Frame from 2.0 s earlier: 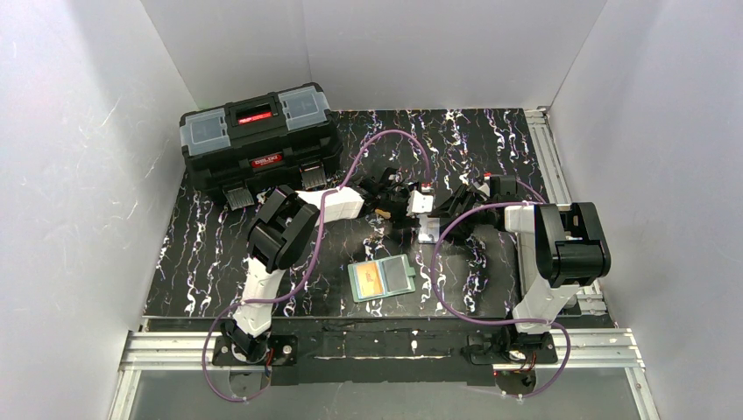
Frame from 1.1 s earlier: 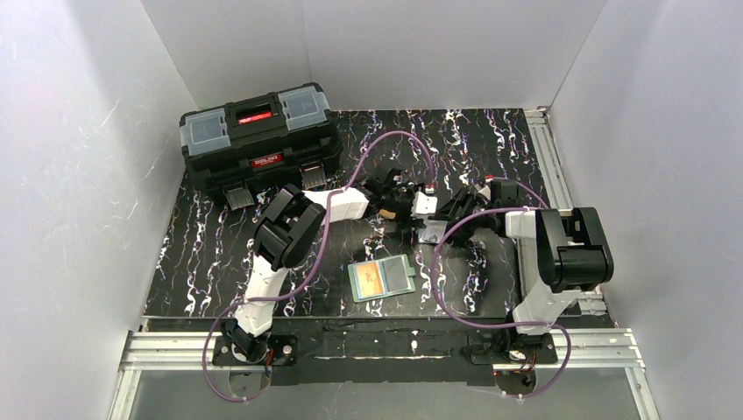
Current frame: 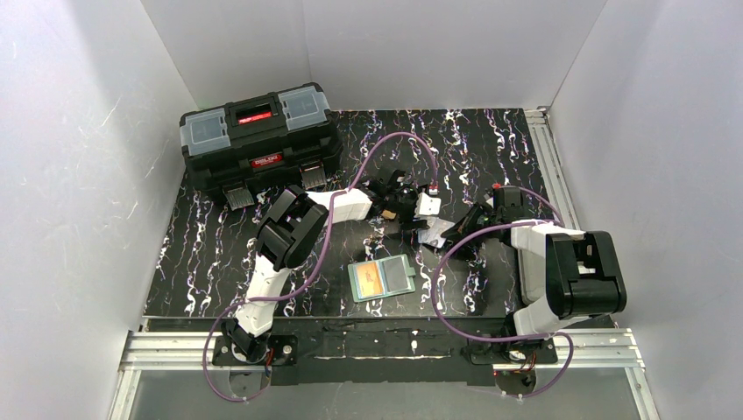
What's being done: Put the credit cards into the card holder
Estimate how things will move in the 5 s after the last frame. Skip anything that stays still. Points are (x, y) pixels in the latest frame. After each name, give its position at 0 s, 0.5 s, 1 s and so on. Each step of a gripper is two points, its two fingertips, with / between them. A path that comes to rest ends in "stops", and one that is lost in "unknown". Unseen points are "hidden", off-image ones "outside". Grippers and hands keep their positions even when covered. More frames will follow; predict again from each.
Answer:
silver credit card: (435, 232) (437, 227) (439, 222) (431, 216) (427, 215) (426, 214) (426, 214) (426, 213) (424, 213) stops
robot's left gripper: (438, 207)/(434, 225) (437, 205)/(432, 224) (418, 187)/(417, 214) (424, 184)/(421, 205) (427, 195)/(425, 203) (425, 207)/(425, 207) (422, 208)/(422, 208) (423, 203)/(423, 203) (422, 204)/(422, 204) (414, 202)/(414, 202) (417, 194)/(417, 194)
robot's right gripper: (445, 235)/(445, 235) (450, 235)/(450, 235) (444, 223)/(444, 223) (431, 217)/(431, 217) (427, 220)/(427, 220) (430, 221)/(430, 221) (432, 217)/(437, 217) (431, 215)/(442, 215) stops

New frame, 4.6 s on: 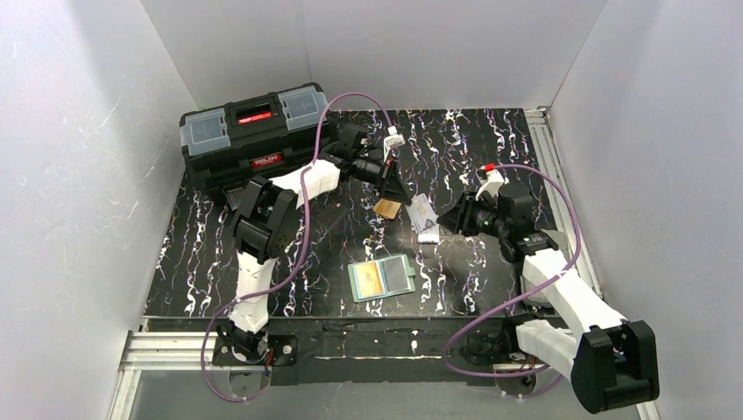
robot's left gripper: (414, 203)/(414, 203) (417, 195)/(417, 195) stops
robot's right gripper: (438, 217)/(445, 217) (435, 218)/(443, 218) (436, 216)/(444, 216) (436, 214)/(444, 214) (437, 210)/(445, 210) (437, 210)/(447, 211) (436, 210)/(443, 210) (438, 210)/(442, 210) (435, 211)/(438, 212) (426, 213)/(429, 213) (422, 205)/(426, 206)

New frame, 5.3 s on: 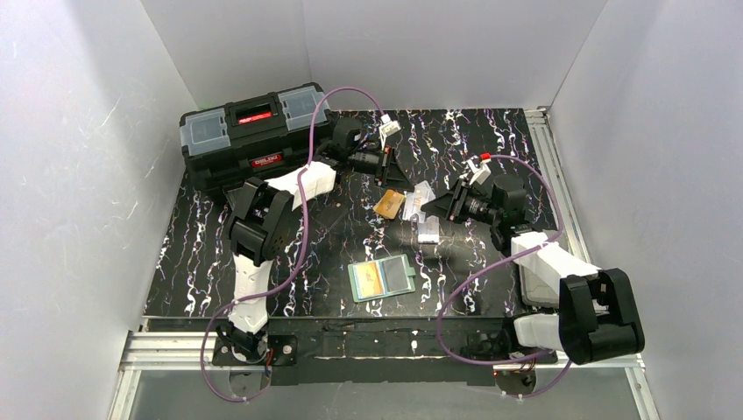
silver credit card: (418, 202) (422, 206) (426, 210) (427, 219) (427, 229) (415, 231) (404, 232) (393, 234) (392, 236) (392, 240) (398, 268)
robot's left gripper: (417, 190)/(417, 190) (418, 190)/(418, 190) (425, 198)/(425, 198) (428, 218)/(428, 218) (421, 199)/(428, 209) (405, 180)/(412, 204) (386, 205)/(383, 239) (387, 225)/(383, 240) (384, 234)/(384, 234) (384, 223)/(380, 238) (337, 227)/(342, 243)
robot's right gripper: (421, 205)/(425, 206) (420, 198)/(421, 199) (428, 207)/(428, 207) (431, 227)/(431, 227) (427, 219)/(427, 219) (415, 218)/(415, 218) (399, 230)/(399, 230) (388, 231)/(388, 231) (385, 233)/(388, 227) (386, 232)/(386, 232) (390, 276)/(390, 276)

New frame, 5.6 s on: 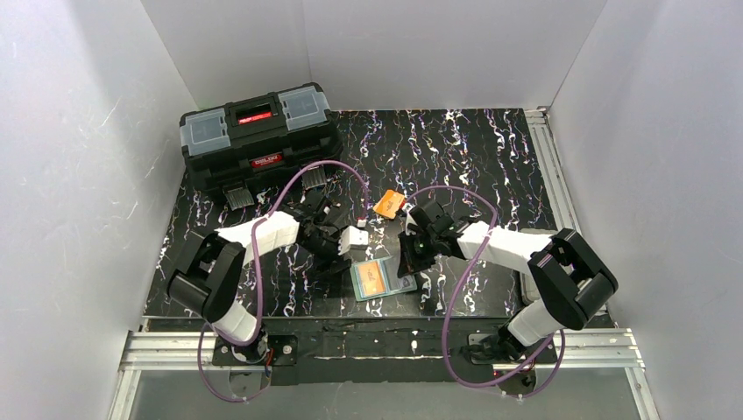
robot's left gripper: (346, 262)/(344, 282) (354, 257)/(350, 274) (359, 264)/(357, 275) (350, 261)/(354, 270) (349, 263)/(361, 269) (357, 265)/(367, 269) (363, 271)/(372, 273) (368, 267)/(374, 267) (368, 271)/(370, 272) stops

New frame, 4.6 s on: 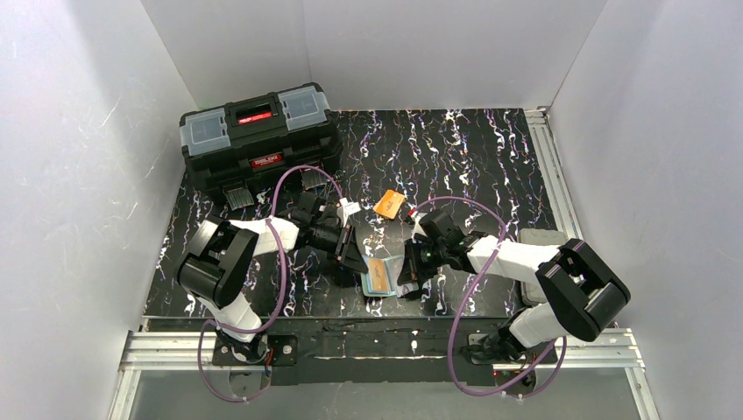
silver credit card: (403, 281) (404, 273) (398, 265) (382, 258) hidden hidden hidden hidden hidden hidden hidden
robot's right gripper: (399, 282)/(399, 282) (402, 280)/(402, 280) (399, 261)/(399, 261) (382, 258)/(382, 258) (368, 264)/(368, 264) (373, 277)/(373, 277) (381, 289)/(381, 289) (380, 293)/(380, 293) (384, 288)/(384, 288) (387, 287)/(387, 287) (395, 284)/(395, 284)

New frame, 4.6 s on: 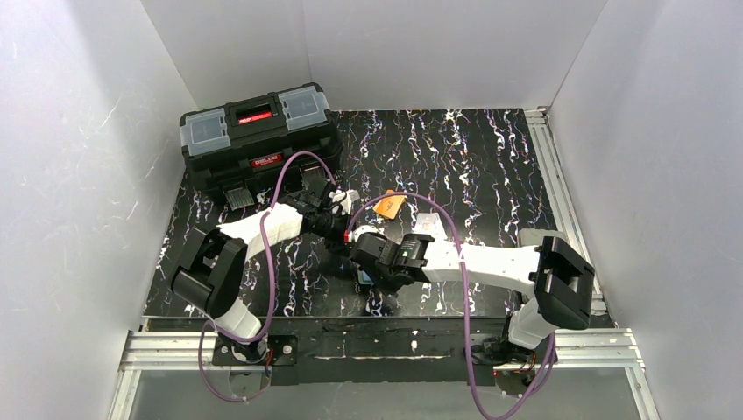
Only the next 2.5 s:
robot's left gripper: (364, 258)/(365, 258) (363, 260)/(364, 260) (362, 261)/(362, 261) (357, 269)/(357, 270) (357, 275)/(361, 276) (364, 274)/(368, 275)
robot's right gripper: (386, 287)/(386, 287) (394, 284)/(394, 284) (403, 281)/(403, 281) (377, 254)/(377, 254) (380, 265)/(380, 265) (381, 278)/(381, 278)

